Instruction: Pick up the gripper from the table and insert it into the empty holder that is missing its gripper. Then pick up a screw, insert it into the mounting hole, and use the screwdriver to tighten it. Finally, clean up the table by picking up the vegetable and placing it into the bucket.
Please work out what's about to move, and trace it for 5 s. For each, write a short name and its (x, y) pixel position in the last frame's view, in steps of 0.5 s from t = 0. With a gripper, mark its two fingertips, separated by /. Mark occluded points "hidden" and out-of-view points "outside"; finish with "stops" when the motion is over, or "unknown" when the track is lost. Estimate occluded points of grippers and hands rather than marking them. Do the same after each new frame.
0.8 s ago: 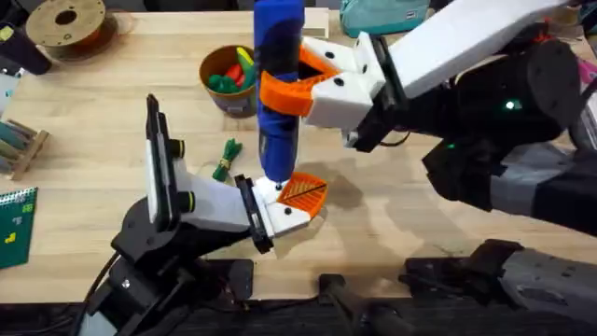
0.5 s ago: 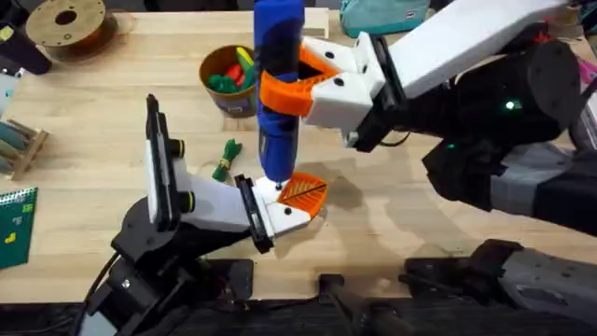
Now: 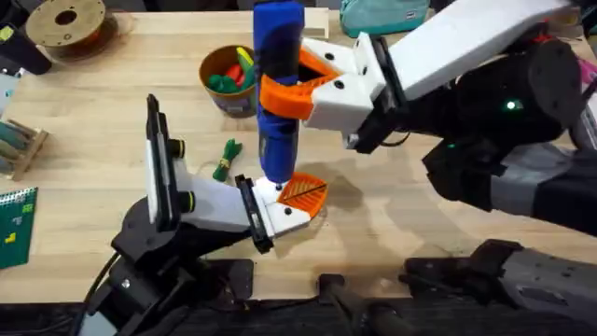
blue electric screwdriver: (279, 91) (279, 92) (312, 33) (398, 62) hidden hidden (402, 105) stops
left gripper: (326, 183)/(327, 187) (326, 183)/(327, 187) (325, 180)/(326, 184) (325, 180)/(326, 184) (325, 180)/(326, 184) (324, 178)/(326, 186) (311, 154)/(340, 210) (261, 156)/(306, 190) (219, 156)/(276, 173) (199, 153)/(250, 167) (197, 155)/(246, 167)
right gripper: (262, 91)/(274, 61) (262, 94)/(274, 63) (300, 6)/(314, 0) (378, 67)/(396, 39) (388, 119)/(396, 91) (377, 138)/(403, 81) (387, 119)/(422, 68) (385, 126)/(420, 75) (383, 132)/(419, 81) stops

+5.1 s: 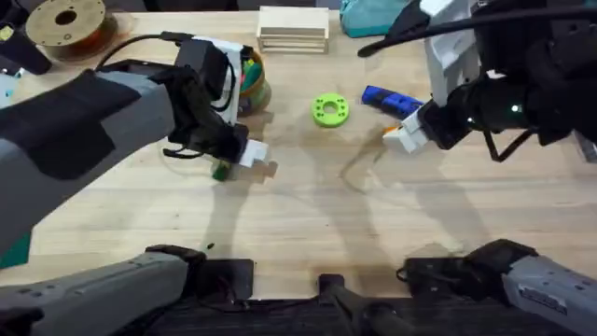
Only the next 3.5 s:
green toy asparagus bundle: (227, 160) (227, 160) (227, 160) (227, 160) (226, 163) (230, 133) (234, 104) (239, 74)
left gripper: (198, 156)/(246, 168) (196, 158)/(242, 170) (198, 158)/(239, 169) (204, 159)/(236, 168) (221, 165)/(229, 169) (215, 133)/(239, 135) (210, 100)/(248, 101) (204, 68)/(257, 67)

